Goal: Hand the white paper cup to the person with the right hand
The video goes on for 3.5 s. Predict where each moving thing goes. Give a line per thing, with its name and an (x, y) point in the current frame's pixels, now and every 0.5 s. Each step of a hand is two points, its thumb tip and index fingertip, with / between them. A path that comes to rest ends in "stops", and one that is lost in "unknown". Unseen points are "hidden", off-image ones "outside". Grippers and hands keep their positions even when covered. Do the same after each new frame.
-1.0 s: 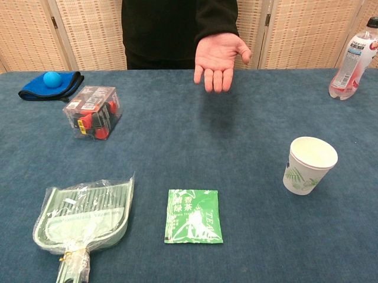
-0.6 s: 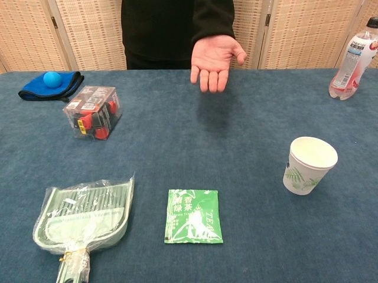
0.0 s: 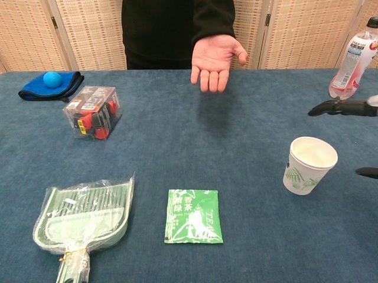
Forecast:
white paper cup with green leaf print: (309, 166) (311, 164) (323, 153) (263, 61) (226, 47) (219, 55) (223, 57) (225, 55)
human hand: (243, 63)/(221, 90) (244, 64)/(223, 92) (248, 68)/(227, 97) (249, 69)/(228, 100) (242, 72)/(220, 95) (237, 78)/(223, 92) (236, 79)/(224, 90) (239, 73)/(225, 89)
right robot hand: (356, 172)/(309, 114) (305, 178)/(267, 134) (306, 143)/(283, 131) (244, 46)/(226, 33) (207, 34)/(198, 28) (208, 49)/(190, 14) (282, 69)/(252, 10) outside

